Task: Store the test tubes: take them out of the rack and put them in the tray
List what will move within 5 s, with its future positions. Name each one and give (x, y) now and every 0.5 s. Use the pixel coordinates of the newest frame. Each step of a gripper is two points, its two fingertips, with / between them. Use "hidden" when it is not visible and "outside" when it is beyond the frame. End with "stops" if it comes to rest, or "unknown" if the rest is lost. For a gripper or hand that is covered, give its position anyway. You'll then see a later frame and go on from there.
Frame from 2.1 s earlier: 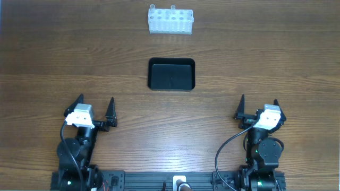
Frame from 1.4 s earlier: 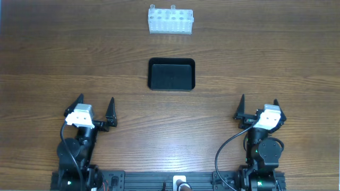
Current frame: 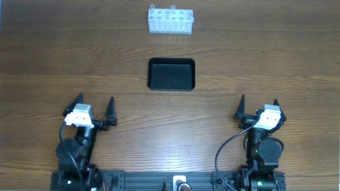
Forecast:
clear test tube: (154, 15) (154, 15) (154, 15) hidden hidden hidden hidden hidden hidden hidden (150, 53)
left gripper: (81, 93)/(112, 97) (79, 70)/(110, 72) (102, 16)/(133, 20) (129, 7)/(152, 9) (144, 5)/(161, 5) (147, 5)/(159, 6) (150, 7)/(156, 7) (151, 7)/(156, 8) (151, 5)/(155, 6) (149, 14)/(154, 15) (147, 46)/(152, 46)

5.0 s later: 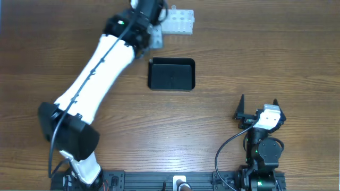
clear test tube: (150, 53) (157, 63) (157, 70) (157, 77) stops
left gripper: (147, 46)/(152, 46) (155, 55)/(159, 55) (155, 62)/(159, 62) (154, 58)/(163, 58) (162, 25)/(172, 27) (164, 17)/(173, 18) (165, 15)/(172, 15) (166, 14)/(171, 15) (167, 14)/(171, 15) (160, 11)/(164, 11) (153, 17)/(158, 17)

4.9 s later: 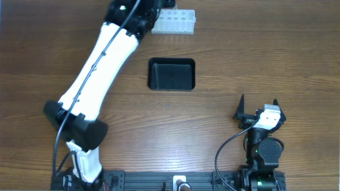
clear test tube: hidden (158, 55) (164, 69) (164, 76) stops
left gripper: (152, 7)/(158, 8) (155, 48)/(160, 48) (161, 61)/(166, 60) (150, 55)/(163, 55) (108, 9)/(140, 9) (63, 34)/(102, 34) (63, 80)/(97, 79) (75, 93)/(106, 93) (78, 95)/(108, 95) stops

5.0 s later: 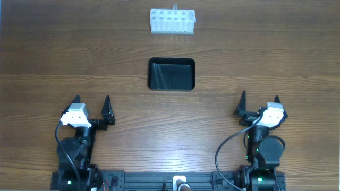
right gripper: (244, 90)/(277, 95) (205, 53)/(238, 54) (170, 21)/(203, 19) (157, 9)/(189, 6) (162, 7)/(185, 5) (169, 7)/(181, 6) (172, 8)/(178, 7) (173, 8)/(178, 7) (173, 8)/(177, 7) (173, 8)/(177, 7) (174, 5)/(178, 5)

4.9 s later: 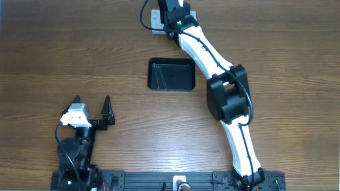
right gripper: (174, 6)/(178, 5) (173, 3)/(177, 2) (161, 39)/(166, 38) (163, 64)/(167, 63) (161, 67)/(169, 66) (164, 37)/(189, 35) (178, 19)/(210, 17) (186, 18)/(209, 17) (191, 20)/(202, 20) (194, 21)/(198, 21) (194, 21)/(199, 21)

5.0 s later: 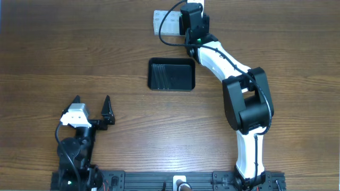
right gripper: (194, 21)/(199, 21) (195, 19)/(199, 19) (187, 37)/(192, 36) (177, 58)/(182, 57) (172, 66)/(179, 64) (170, 64)/(183, 62) (169, 63)/(187, 60) (228, 35)/(269, 39) (261, 77)/(299, 85) (249, 89)/(284, 94) (241, 94)/(274, 98)

